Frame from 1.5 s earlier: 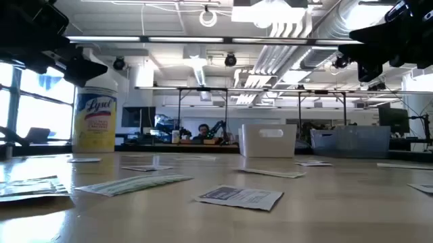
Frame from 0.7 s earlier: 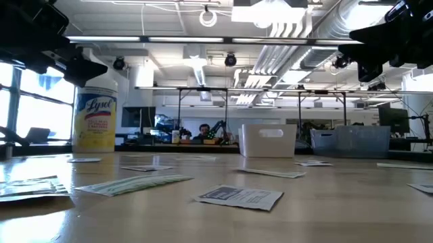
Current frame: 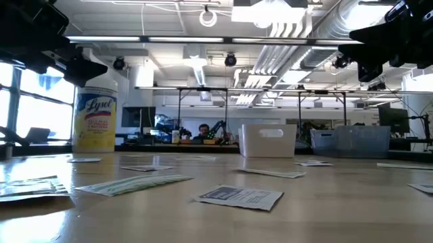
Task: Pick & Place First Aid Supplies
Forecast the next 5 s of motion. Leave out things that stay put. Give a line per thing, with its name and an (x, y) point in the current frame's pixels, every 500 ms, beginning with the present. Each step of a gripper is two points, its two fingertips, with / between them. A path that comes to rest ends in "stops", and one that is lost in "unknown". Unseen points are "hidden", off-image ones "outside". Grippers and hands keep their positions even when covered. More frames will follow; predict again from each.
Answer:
robot's left gripper: (106, 68)/(68, 42) (106, 68)/(68, 42) (106, 66)/(69, 36) (114, 31)/outside (126, 59)/(117, 31) (145, 89)/(143, 71) (107, 103)/(109, 94) (93, 135)/(100, 140) (90, 154)/(105, 164) (86, 158)/(101, 165) (84, 157)/(101, 164)

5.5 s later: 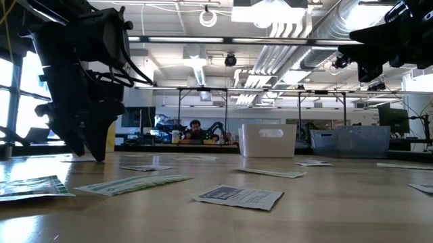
small white wipe packet: (78, 160) (78, 160) (84, 160) (88, 159) (88, 159) (88, 159) (100, 152) (160, 122) (218, 95) (260, 103) (272, 119)
robot's left gripper: (74, 161)/(92, 168) (83, 164)/(94, 168) (112, 151)/(121, 152) (94, 149)/(103, 153) (88, 159)/(97, 163) (89, 165)/(94, 167) (95, 165)/(95, 165) (149, 128)/(150, 128) (220, 93)/(220, 93) (259, 102)/(260, 101) (269, 117)/(269, 117)

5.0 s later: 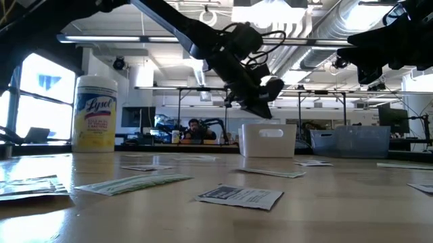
robot's left gripper: (269, 117)/(269, 117) (266, 119)/(269, 119) (255, 104)/(261, 103) (199, 97)/(204, 100) (154, 123)/(161, 126) (140, 140)/(153, 143) (135, 154)/(149, 155) (136, 156)/(146, 157) (137, 155)/(145, 156) (147, 149)/(155, 149) (144, 145)/(152, 147)

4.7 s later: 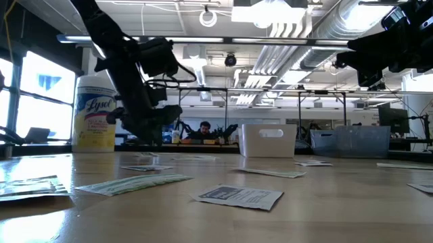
small white wipe packet: (147, 155) (145, 155) (143, 155) (143, 155) (165, 143) (218, 116) (250, 99) hidden hidden hidden hidden
robot's left gripper: (154, 144)/(162, 144) (142, 147)/(150, 148) (139, 154)/(147, 155) (141, 155)/(142, 155) (164, 141)/(164, 141) (221, 102)/(222, 102) (259, 103)/(260, 103) (261, 119)/(262, 119) (250, 116)/(260, 115) (210, 77)/(214, 78) (139, 96)/(142, 96)
robot's right gripper: (346, 47)/(337, 58) (346, 47)/(337, 58) (346, 48)/(337, 58) (346, 47)/(337, 58) (346, 47)/(337, 58) (346, 47)/(337, 58) (345, 51)/(336, 61) (345, 52)/(336, 62) (345, 52)/(336, 62) (343, 53)/(334, 60) (353, 3)/(341, 18)

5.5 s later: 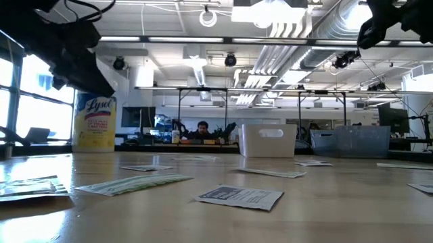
small white wipe packet: (311, 161) (311, 161) (311, 161) (309, 161) (307, 161) (307, 160) (308, 160) (309, 160) (309, 160) (309, 159) (303, 153)
robot's left gripper: (112, 94)/(115, 92) (107, 94)/(108, 92) (103, 98)/(103, 96) (87, 104)/(85, 100) stops
robot's right gripper: outside (325, 51)/(319, 66) (311, 108)/(315, 113) (305, 148)/(312, 145) (304, 163)/(315, 159) (307, 164)/(313, 162) (307, 162)/(307, 162) (298, 147)/(303, 147) (298, 167)/(308, 164) (304, 169)/(307, 167) (301, 163)/(301, 163)

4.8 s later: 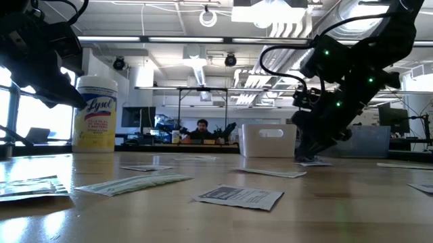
small white wipe packet: (306, 159) (297, 143) (254, 88) hidden hidden hidden hidden hidden hidden hidden hidden
white and blue wipe packet: (314, 164) (314, 164) (314, 164) (314, 164) (314, 164) (314, 164) (314, 164) (313, 164) (308, 163) (293, 161) (286, 158)
robot's right gripper: (305, 168)/(306, 167) (288, 144)/(288, 144) (249, 88)/(249, 88) (261, 112)/(262, 112) (259, 123)/(264, 123) (257, 107)/(261, 108) (293, 135)/(294, 136) (310, 164)/(308, 162) (310, 176)/(307, 172) (308, 175)/(305, 172) (289, 162)/(289, 161)

